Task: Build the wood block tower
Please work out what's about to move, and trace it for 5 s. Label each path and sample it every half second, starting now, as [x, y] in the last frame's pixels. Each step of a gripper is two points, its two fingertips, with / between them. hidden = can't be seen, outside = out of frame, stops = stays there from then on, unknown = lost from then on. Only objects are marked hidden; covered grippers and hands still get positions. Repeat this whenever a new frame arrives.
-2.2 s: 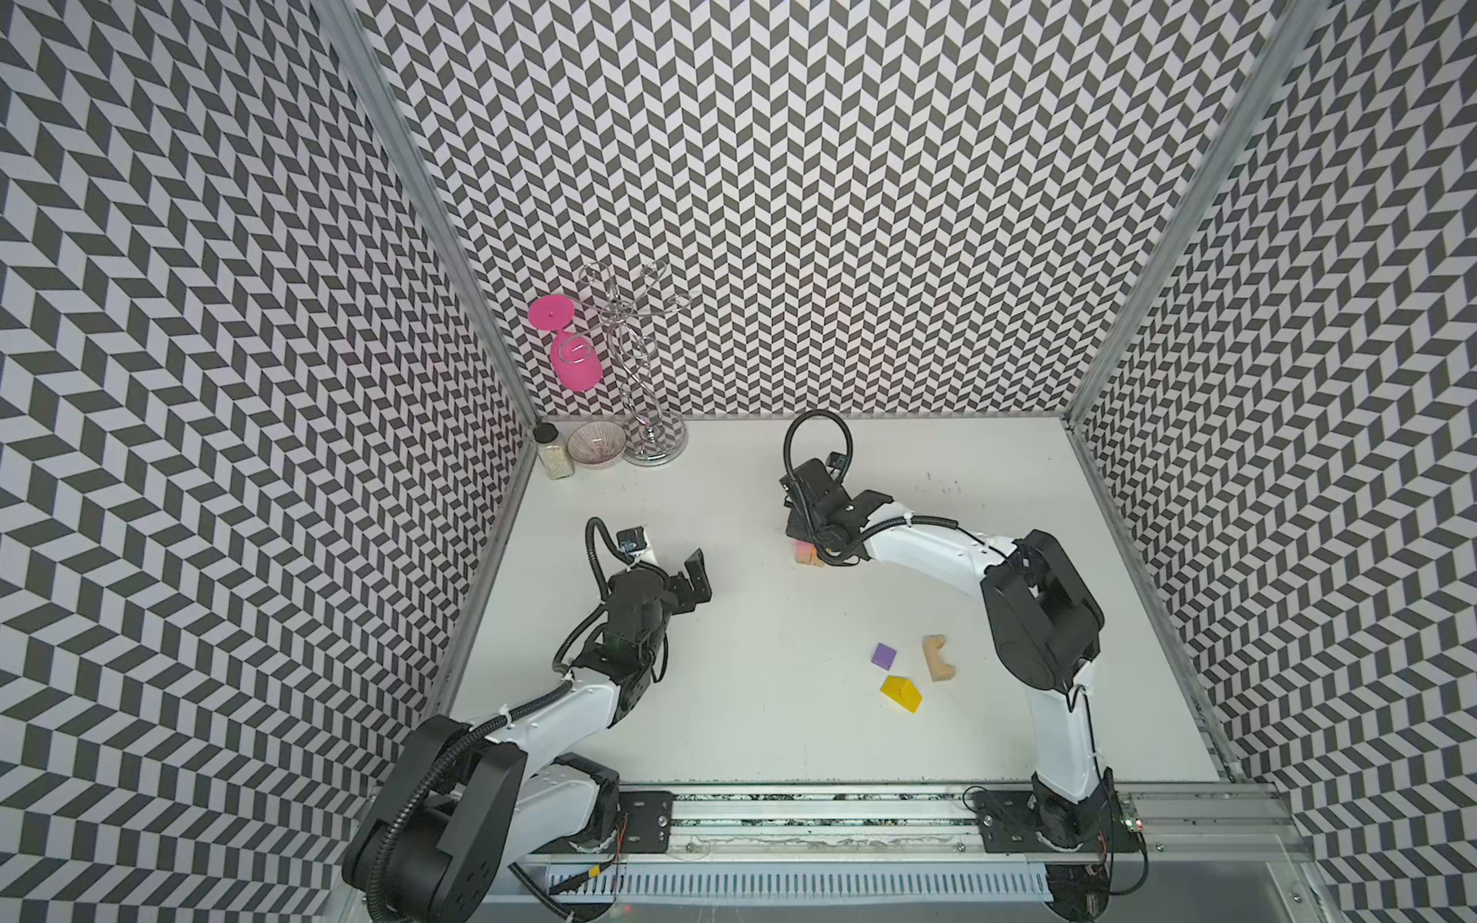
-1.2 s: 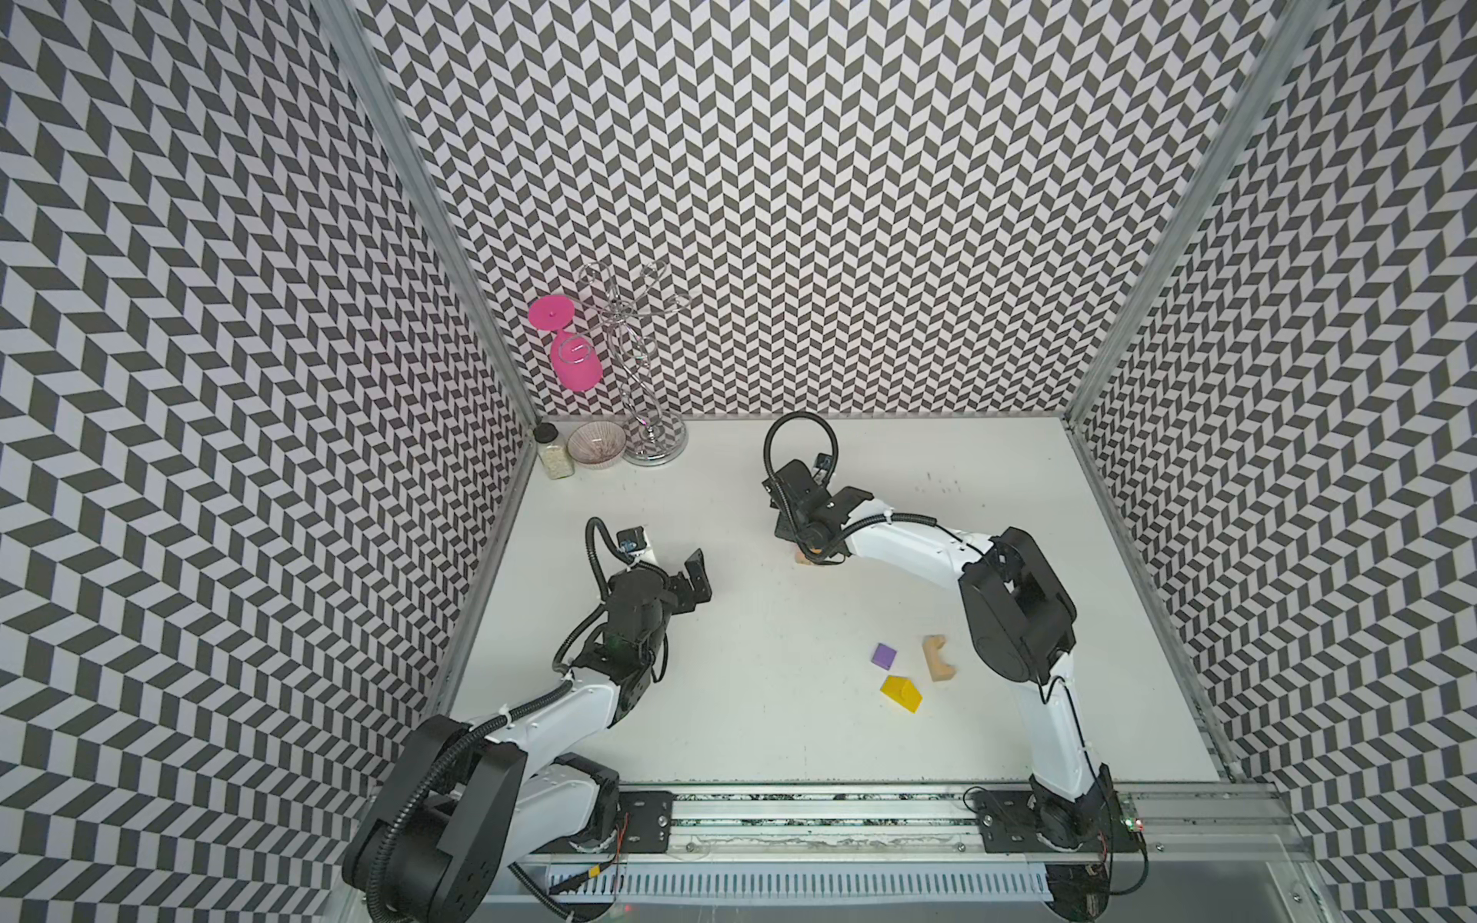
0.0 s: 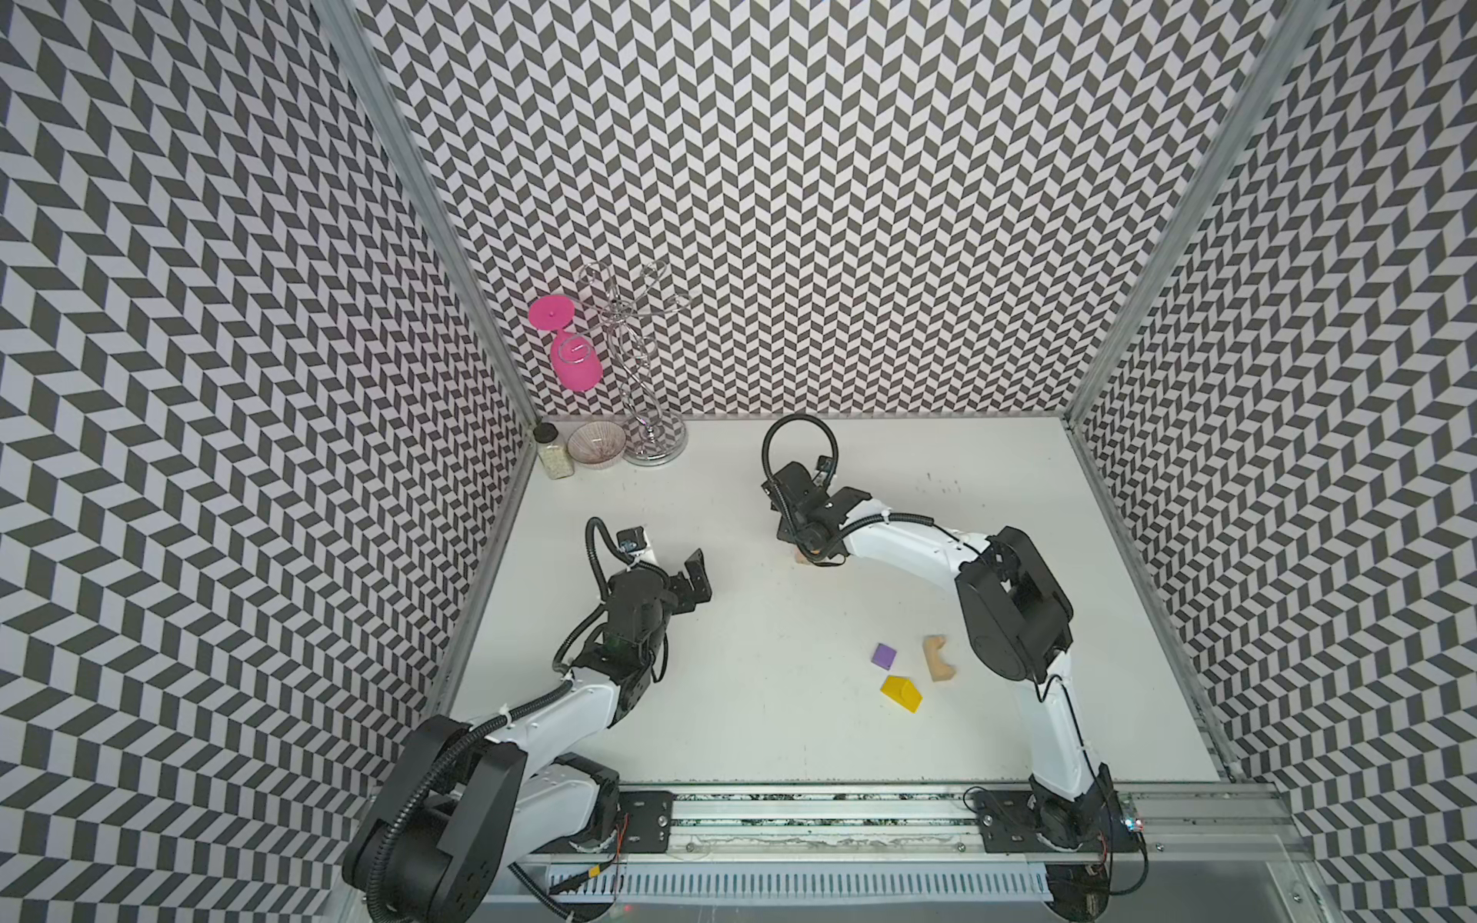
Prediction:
right gripper: [794, 533]/[819, 535] [794, 533]/[819, 535] [794, 533]/[819, 535] [794, 533]/[819, 535] [794, 533]/[819, 535] [794, 533]/[819, 535] [794, 533]/[819, 535] [794, 544]/[824, 546] [803, 560]/[834, 562] [826, 599]/[858, 601] [849, 639]/[883, 639]

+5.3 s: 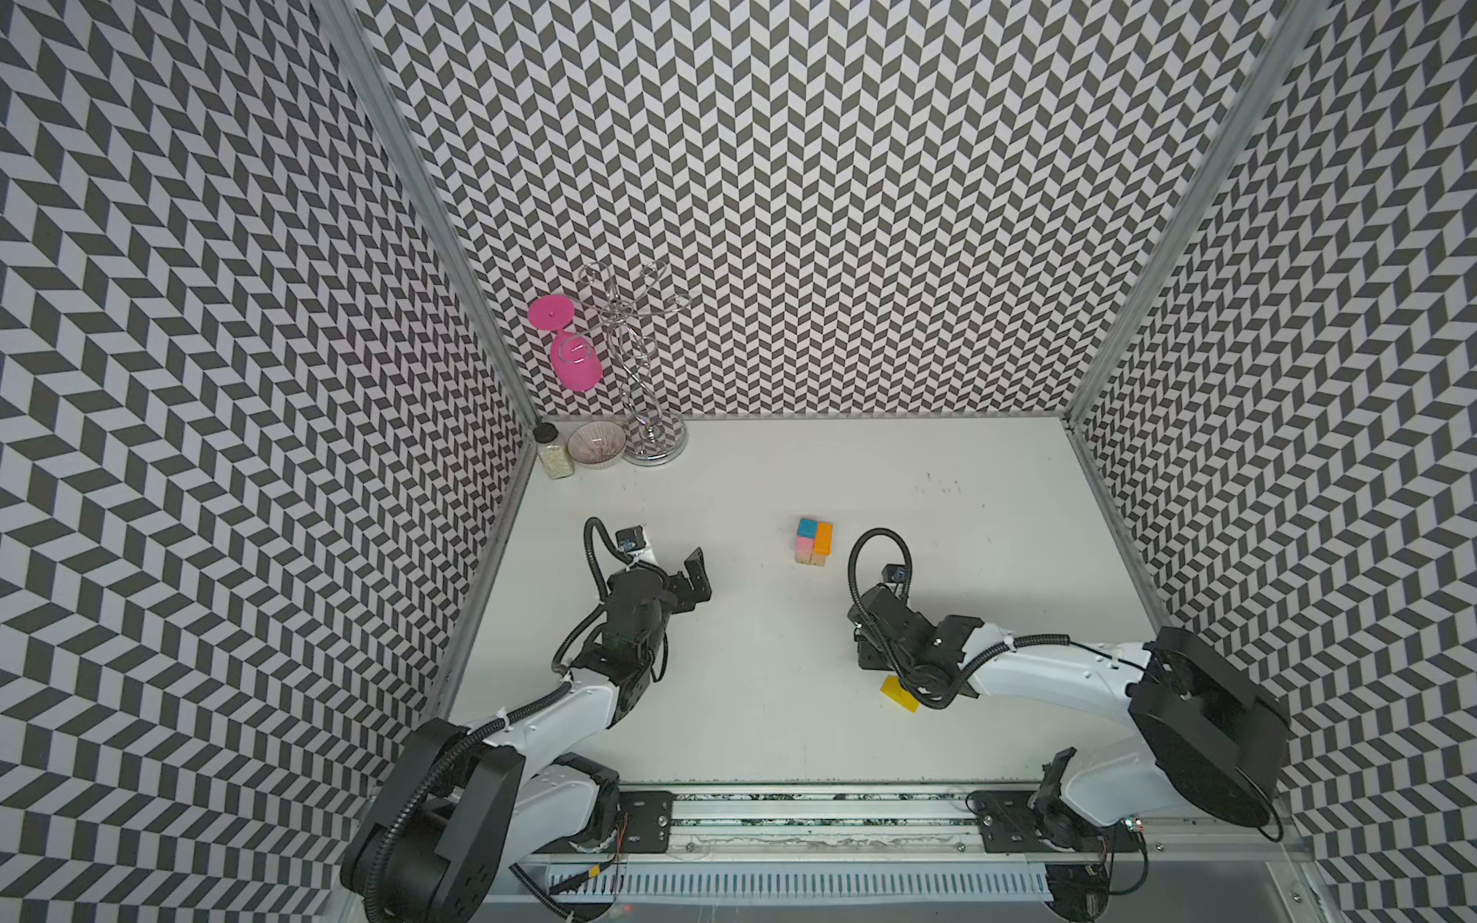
right gripper: [863, 662]/[898, 662] [862, 666]/[897, 666] [861, 669]/[895, 669] [864, 672]/[897, 672] [876, 680]/[904, 678] [879, 678]/[903, 673] [879, 658]/[900, 660] [869, 620]/[890, 620] [855, 569]/[875, 576] [838, 517]/[853, 534] [825, 508]/[837, 518]

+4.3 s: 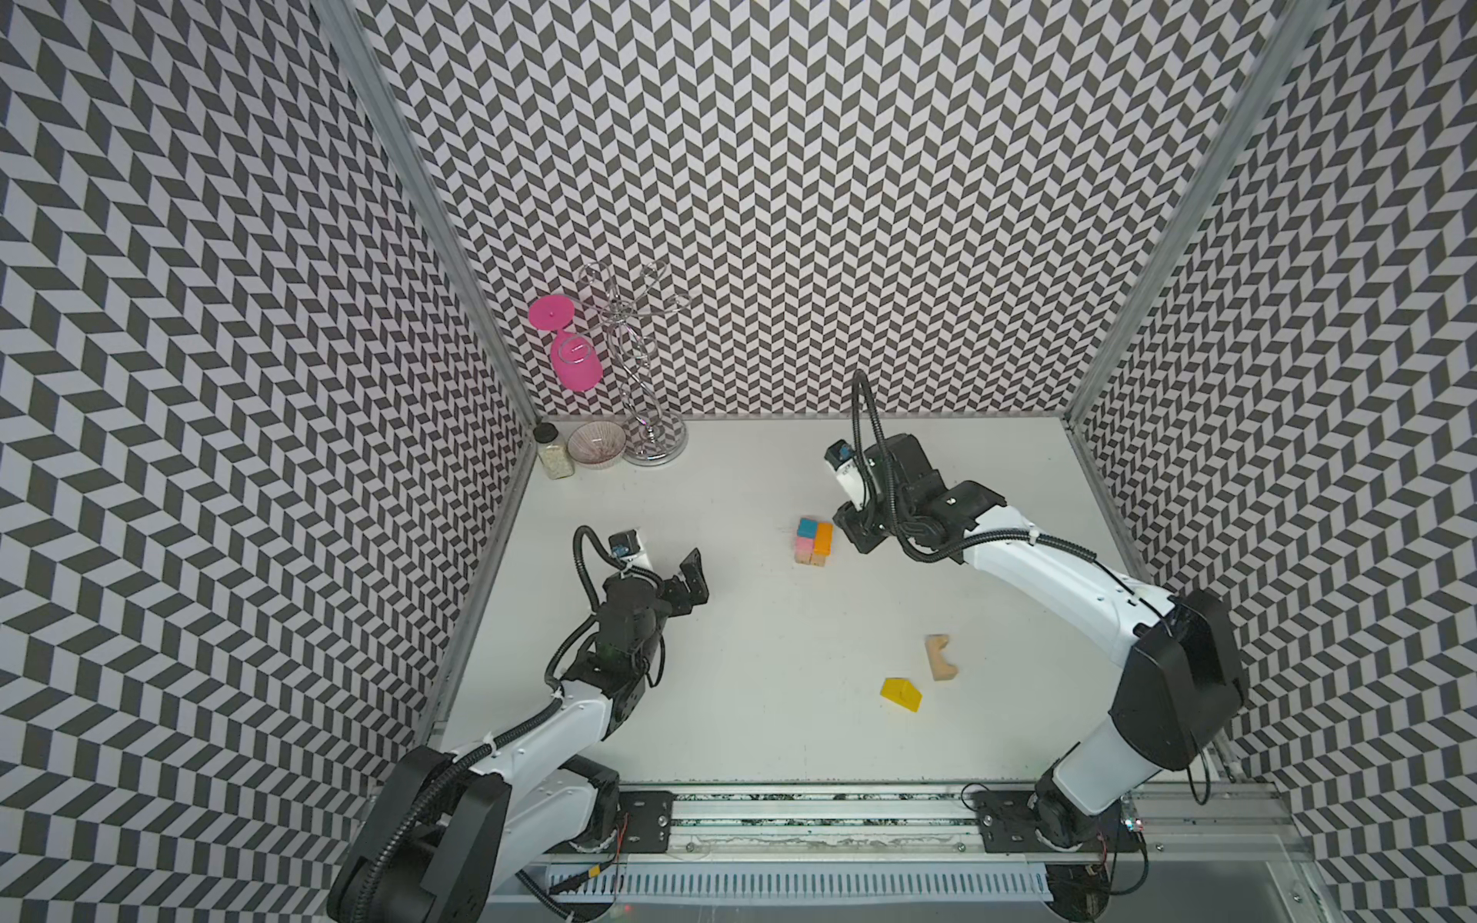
left gripper: [697, 549]/[681, 563] [697, 549]/[681, 563] [697, 551]/[683, 565] [697, 549]/[683, 563] [697, 547]/[681, 563] [697, 547]/[681, 563] [697, 547]/[681, 563] [697, 547]/[681, 563] [702, 547]/[685, 561] [709, 547]/[691, 559] [746, 532]/[731, 533]
right gripper: [842, 526]/[861, 547] [831, 503]/[842, 515] [821, 514]/[830, 524] [826, 520]/[828, 536] [823, 521]/[825, 538] [822, 521]/[823, 540] [822, 521]/[822, 540] [823, 520]/[822, 541] [840, 514]/[846, 542] [867, 505]/[887, 542] [865, 521]/[879, 555]

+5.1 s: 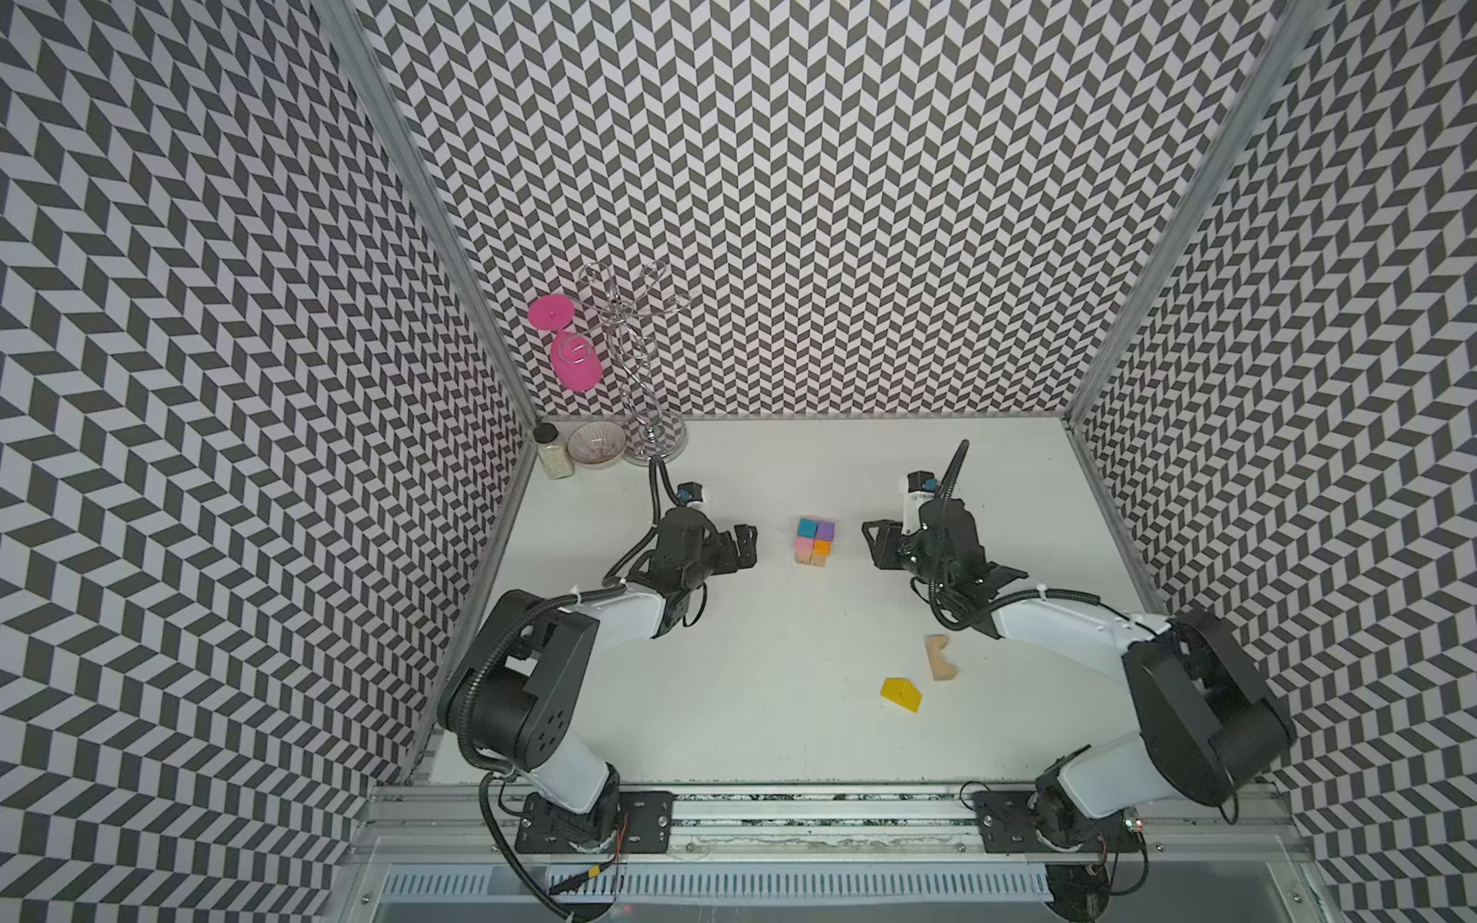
left gripper: [755, 528]/[741, 526] [777, 517]/[767, 514] [784, 519]/[775, 514] [789, 519]/[780, 514] [794, 519]/[785, 512] [797, 519]/[787, 512] [797, 518]/[788, 511] [798, 503]/[789, 498] stops
right gripper: [863, 526]/[875, 558] [840, 526]/[842, 558] [844, 530]/[844, 562] [841, 530]/[841, 562] [835, 528]/[835, 561] stops

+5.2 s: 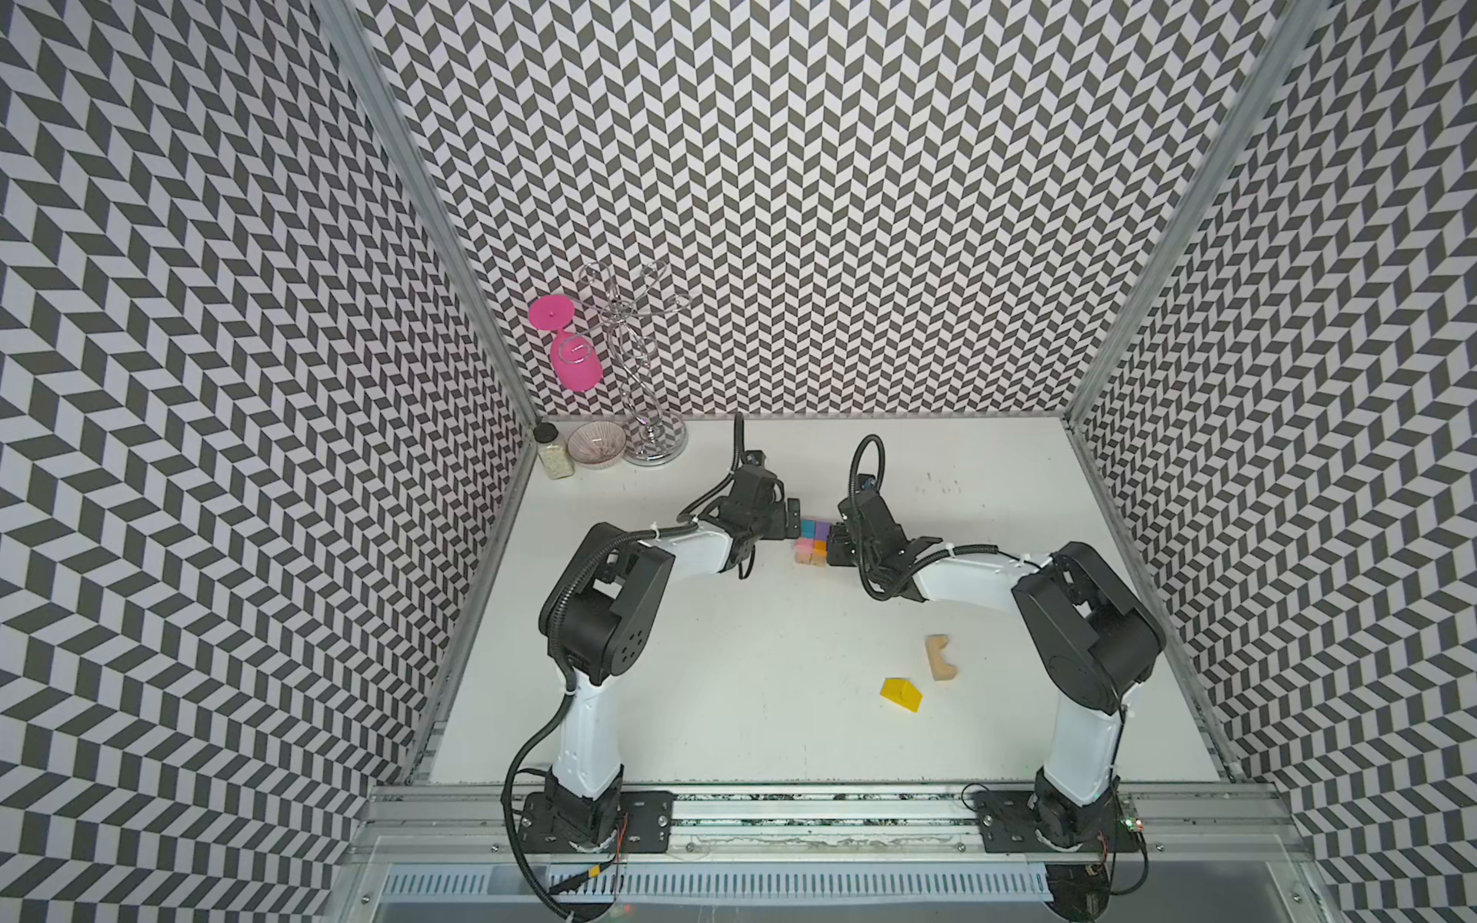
natural wood arch block: [939, 658] [939, 658] [939, 658] [939, 658] hidden hidden [928, 655] hidden hidden hidden [909, 618]
left gripper: [798, 503]/[789, 498] [801, 498]/[792, 494] [798, 499]/[788, 494] [787, 507]/[773, 505] [771, 532]/[746, 537] [755, 557]/[720, 569] [771, 581]/[730, 573] [801, 616]/[762, 602] [791, 609]/[748, 597] [790, 610]/[749, 598] [804, 624]/[763, 611]
right gripper: [828, 528]/[828, 561] [833, 531]/[832, 563] [855, 536]/[853, 569] [887, 560]/[888, 595] [900, 593]/[903, 628] [912, 626]/[918, 661] [910, 606]/[917, 645] [905, 622]/[916, 659] [907, 645]/[924, 664] [900, 651]/[920, 661] [900, 618]/[906, 647]

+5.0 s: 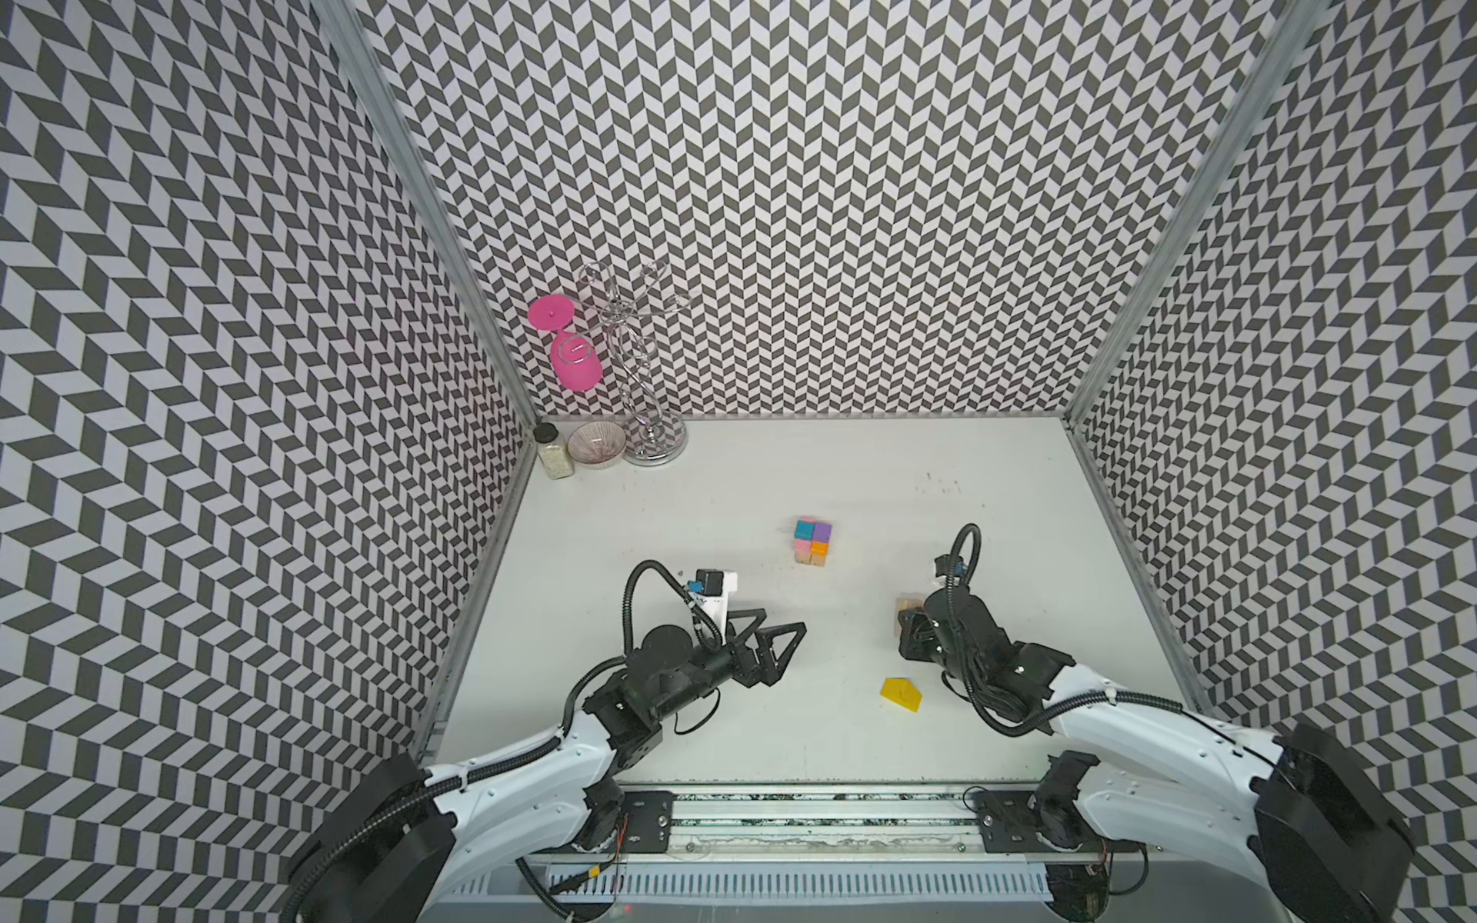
natural wood arch block: [909, 618] [849, 628] [825, 634] [826, 632] [828, 632] [830, 623] [829, 621] [828, 611] [828, 599] [815, 576] [808, 575]
left gripper: [805, 625]/[764, 611] [786, 607]/[744, 601] [763, 590]/[719, 589] [759, 586]/[716, 586] [718, 571]/[690, 588] [706, 570]/[682, 590] stops
right gripper: [900, 616]/[905, 646] [842, 626]/[861, 649] [821, 628]/[843, 651] [839, 619]/[860, 649] [827, 655]/[850, 676] [853, 631]/[869, 657] [839, 643]/[862, 658] [831, 638]/[858, 646] [829, 624]/[857, 628] [791, 610]/[824, 601] [775, 598]/[810, 588]

